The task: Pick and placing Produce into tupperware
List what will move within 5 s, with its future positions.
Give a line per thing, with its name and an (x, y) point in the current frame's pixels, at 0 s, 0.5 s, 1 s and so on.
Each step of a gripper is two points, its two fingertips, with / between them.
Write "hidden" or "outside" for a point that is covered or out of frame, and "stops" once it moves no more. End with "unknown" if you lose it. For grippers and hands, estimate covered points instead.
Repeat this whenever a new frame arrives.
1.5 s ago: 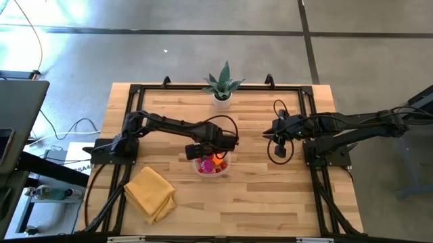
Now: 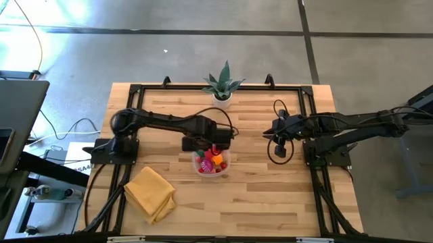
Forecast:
robot's left gripper: (201, 149)/(215, 148) (203, 126)/(209, 135) (214, 131)/(216, 136) (215, 145)/(215, 146) (192, 137)/(192, 137) (171, 136)/(171, 136) (164, 139)/(164, 140) (165, 142)/(165, 143) (170, 145)/(170, 145) (171, 141)/(171, 141) (171, 141)/(171, 141)
robot's right gripper: (263, 136)/(263, 134) (263, 136)/(263, 134) (263, 136)/(263, 134) (263, 136)/(263, 134) (263, 136)/(263, 134) (258, 133)/(259, 131) (255, 132)/(255, 130) (255, 132)/(255, 130) (255, 133)/(255, 131) (298, 116)/(298, 116) (285, 129)/(285, 129)

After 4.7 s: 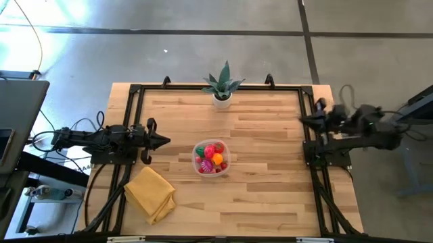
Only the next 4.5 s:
robot's right gripper: (300, 118)/(300, 118) (277, 136)/(277, 136) (271, 145)/(271, 145) stops

